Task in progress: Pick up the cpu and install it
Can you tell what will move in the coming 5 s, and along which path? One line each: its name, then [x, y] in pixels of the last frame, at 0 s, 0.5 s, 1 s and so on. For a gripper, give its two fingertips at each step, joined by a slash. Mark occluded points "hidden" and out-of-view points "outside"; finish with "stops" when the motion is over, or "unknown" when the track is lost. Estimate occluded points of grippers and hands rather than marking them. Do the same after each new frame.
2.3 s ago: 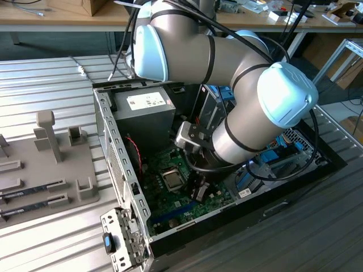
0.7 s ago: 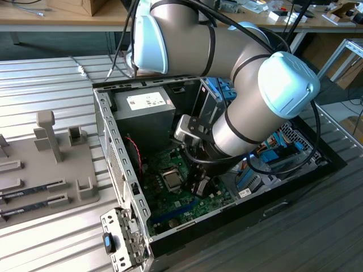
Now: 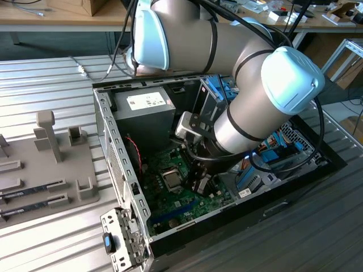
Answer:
gripper: [186, 185]/[186, 185] [185, 187]/[185, 187] [184, 189]/[184, 190] [185, 193]/[185, 193] [185, 193]/[185, 193] [184, 192]/[184, 192] [184, 191]/[184, 191] [183, 189]/[183, 189] [182, 187]/[182, 187] [182, 184]/[182, 185] [183, 182]/[183, 182]

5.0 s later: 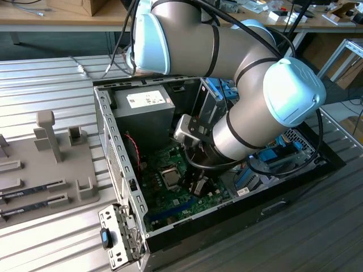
gripper: [183, 182]/[183, 182] [183, 180]/[183, 180] [183, 180]/[183, 180] [183, 180]/[183, 181] [183, 182]/[183, 182] [183, 183]/[183, 183] [183, 184]/[183, 184] [184, 186]/[184, 186] [184, 187]/[183, 187] stops

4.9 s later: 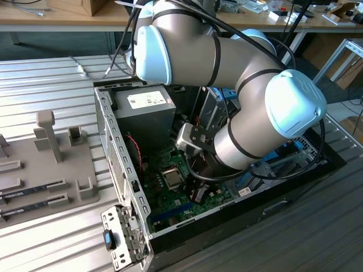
gripper: [183, 189]/[183, 190] [185, 189]/[185, 189] [184, 187]/[184, 187] [184, 187]/[184, 187] [184, 186]/[184, 186] [184, 185]/[184, 186] [184, 184]/[184, 185] [184, 183]/[184, 184] stops

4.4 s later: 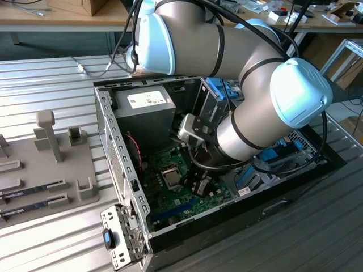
gripper: [184, 182]/[184, 182] [184, 181]/[184, 182] [184, 180]/[184, 181] [185, 180]/[185, 180] [185, 179]/[185, 179] [187, 174]/[187, 174] [191, 165]/[191, 166] [192, 165]/[192, 165] [196, 166]/[196, 166] [196, 166]/[196, 166] [195, 163]/[195, 164]

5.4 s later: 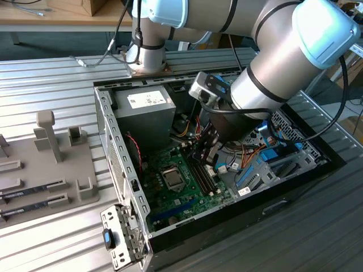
gripper: [191, 159]/[191, 159] [190, 159]/[190, 159] [192, 161]/[192, 162] [194, 165]/[194, 165] [193, 165]/[193, 165] [194, 163]/[192, 168] [194, 163]/[189, 171] [192, 165]/[187, 172] [188, 166]/[182, 173] [183, 167]/[177, 174] [183, 168]/[177, 175]

